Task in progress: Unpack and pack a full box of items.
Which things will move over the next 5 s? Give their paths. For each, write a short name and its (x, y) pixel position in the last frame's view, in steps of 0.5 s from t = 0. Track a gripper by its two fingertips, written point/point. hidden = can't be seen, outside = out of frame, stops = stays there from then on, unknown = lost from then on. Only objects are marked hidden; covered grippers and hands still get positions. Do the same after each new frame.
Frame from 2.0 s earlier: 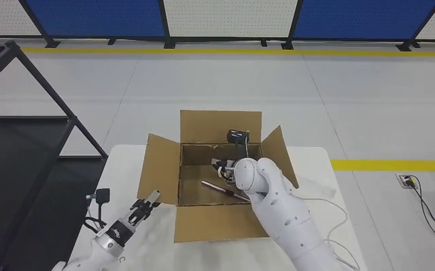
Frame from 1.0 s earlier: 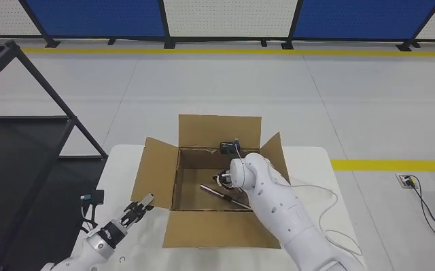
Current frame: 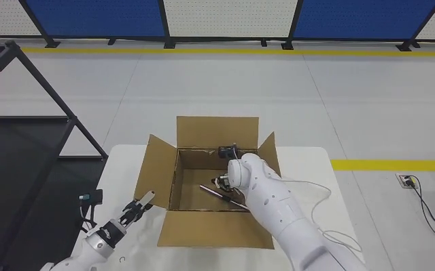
round silver metal part: hidden hidden (220, 167) (221, 174) (245, 187) (269, 199) (313, 230) (316, 230) (315, 228) (317, 226) (318, 226)
robot's left gripper: (148, 195)/(153, 192) (139, 197)/(144, 191) (126, 192)/(117, 186) (117, 190)/(99, 185) (115, 191)/(97, 185) (116, 184)/(99, 176) (126, 181)/(112, 172) stops
robot's right gripper: (219, 182)/(236, 181) (219, 174)/(233, 173) (211, 164)/(226, 161) (213, 177)/(228, 170) (211, 179)/(227, 171) (262, 206)/(278, 194) (307, 233)/(322, 228) (311, 231)/(326, 229) (306, 229)/(322, 231) (308, 223)/(324, 227) (309, 224)/(325, 228)

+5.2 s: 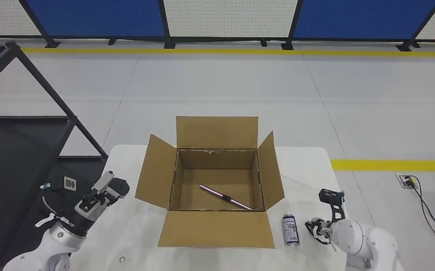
robot's left gripper: (124, 182)/(109, 173) (124, 182)/(109, 173) (124, 182)/(109, 173) (124, 182)/(109, 173) (131, 187)/(119, 177) (124, 195)/(108, 187) (124, 195)/(108, 187) (121, 190)/(102, 181) (117, 187)/(94, 177) stops
robot's right gripper: (309, 224)/(326, 228) (305, 218)/(342, 229) (306, 219)/(345, 213) (305, 219)/(344, 212) (253, 210)/(291, 169) (202, 172)/(246, 145) (202, 171)/(246, 145) (196, 181)/(231, 152) (204, 190)/(231, 160) (208, 193)/(235, 163) (210, 199)/(229, 166)

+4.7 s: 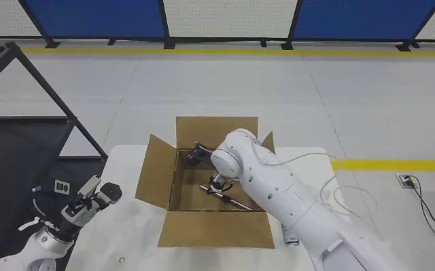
robot's right gripper: (206, 195)/(231, 165) (213, 200)/(231, 168) (216, 206)/(234, 175) (220, 207)/(233, 185) (220, 205)/(231, 190) (215, 211)/(237, 184) (214, 215)/(236, 187) (216, 215)/(234, 191) (220, 209)/(230, 197) (219, 205)/(229, 193) (219, 203)/(226, 194)

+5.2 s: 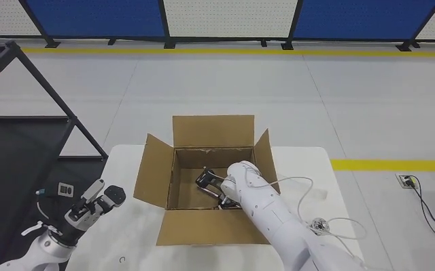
metal rod with black band: (224, 199) (225, 194) (223, 189) (220, 183) (217, 179) (215, 177) (212, 175) (225, 177) (233, 177) (267, 184) (306, 193)
robot's left gripper: (121, 190)/(99, 181) (120, 191)/(97, 183) (122, 192)/(100, 185) (126, 192)/(106, 185) (129, 193)/(110, 186) (129, 193)/(110, 186) (132, 193)/(114, 186) stops
robot's right gripper: (220, 204)/(226, 196) (222, 200)/(225, 196) (222, 189)/(222, 188) (219, 184)/(220, 183) (216, 182)/(216, 181) (213, 183)/(213, 182) (209, 176)/(210, 175) (225, 180)/(226, 178) (225, 179)/(226, 178) (275, 194)/(276, 192) (321, 204)/(321, 203)

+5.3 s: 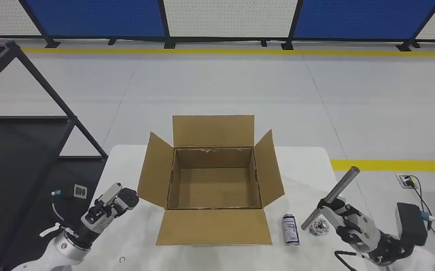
metal rod with black band: (330, 199) (317, 206) (317, 237) (316, 244) (318, 253) (309, 259) (304, 262) (303, 259) (302, 253) (300, 248) (299, 247)
robot's right gripper: (321, 204)/(321, 203) (312, 209)/(312, 208) (317, 245)/(317, 244) (316, 251)/(316, 250) (318, 258)/(318, 257) (314, 266)/(314, 264) (310, 267)/(310, 265) (308, 262)/(308, 260) (302, 254)/(302, 253) (299, 250)/(300, 248) (299, 247)/(300, 246)

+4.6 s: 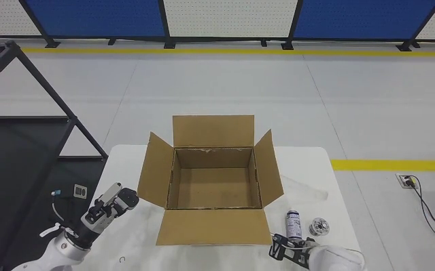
robot's left gripper: (134, 193)/(117, 185) (134, 193)/(117, 185) (134, 193)/(117, 185) (134, 193)/(117, 185) (134, 193)/(117, 185) (136, 193)/(119, 186) (122, 209)/(83, 220) (122, 218)/(72, 234) (121, 214)/(72, 224) (116, 211)/(62, 216) (116, 212)/(62, 216)
robot's right gripper: (299, 248)/(299, 247) (299, 249)/(300, 245) (298, 255)/(302, 241) (296, 270)/(311, 236) outside/(316, 230) (287, 270)/(312, 229) outside/(315, 226) outside/(313, 229) outside/(308, 231) (289, 265)/(307, 227) (289, 262)/(307, 225)

